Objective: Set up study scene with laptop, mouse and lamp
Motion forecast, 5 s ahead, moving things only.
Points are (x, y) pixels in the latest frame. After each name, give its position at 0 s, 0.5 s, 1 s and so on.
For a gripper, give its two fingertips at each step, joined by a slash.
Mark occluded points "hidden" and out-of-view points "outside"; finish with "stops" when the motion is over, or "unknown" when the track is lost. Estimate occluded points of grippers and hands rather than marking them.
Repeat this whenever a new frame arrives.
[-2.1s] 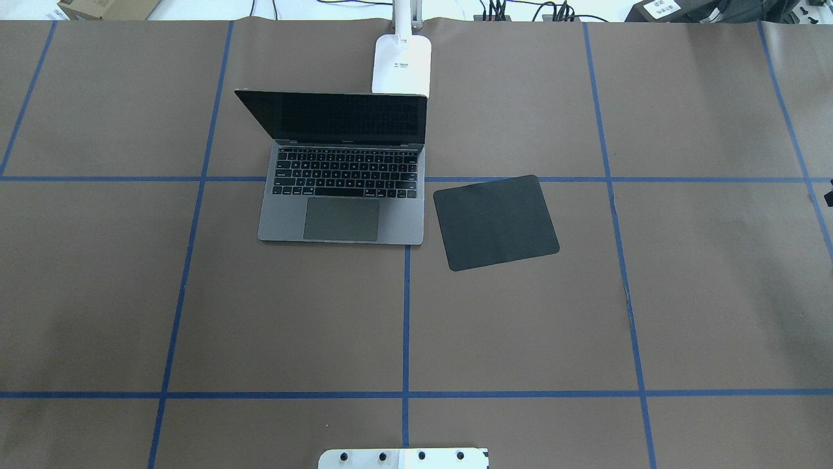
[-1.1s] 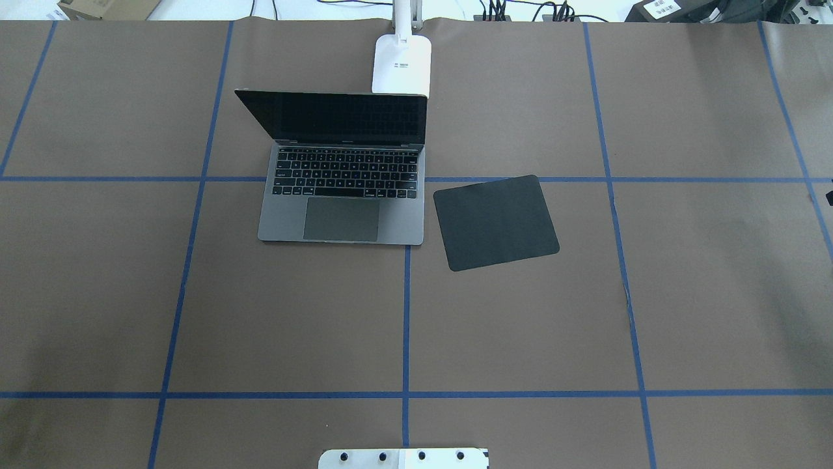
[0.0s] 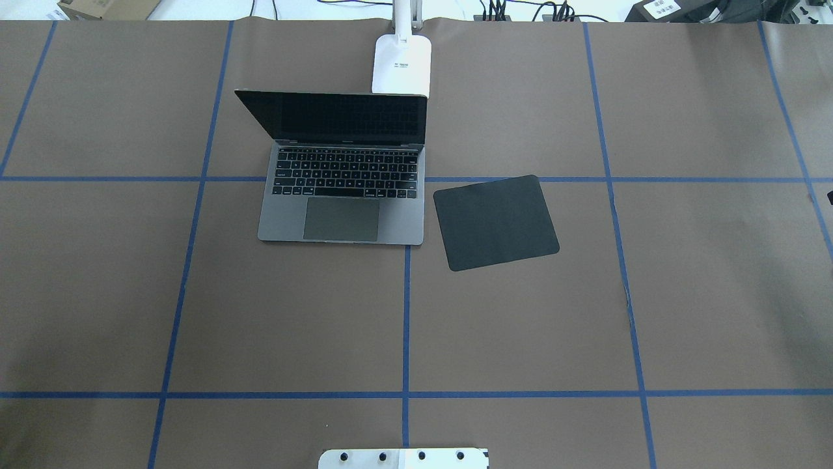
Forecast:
white computer mouse: hidden hidden hidden hidden (51, 459) (104, 437) (204, 386) (312, 318) (402, 267) (467, 228) (477, 214)
robot's left gripper: outside outside outside outside outside (83, 445)/(117, 444) (193, 373)/(230, 369) (298, 311)/(336, 306) (383, 265)/(420, 259) (449, 229)/(482, 223) (458, 212)/(488, 206)

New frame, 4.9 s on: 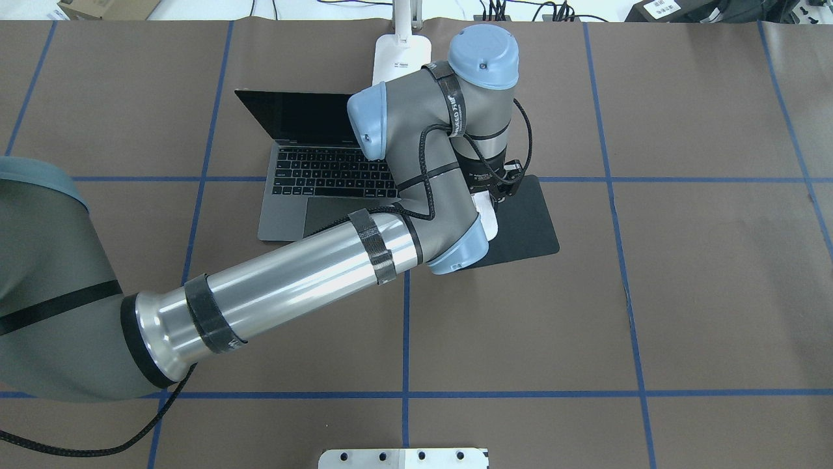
robot's left gripper: (460, 216)/(492, 209) (458, 215)/(488, 209) (461, 228)/(495, 223) (456, 224)/(504, 216) (415, 216)/(465, 211) (280, 188)/(333, 191) (86, 140)/(138, 157) outside outside outside outside

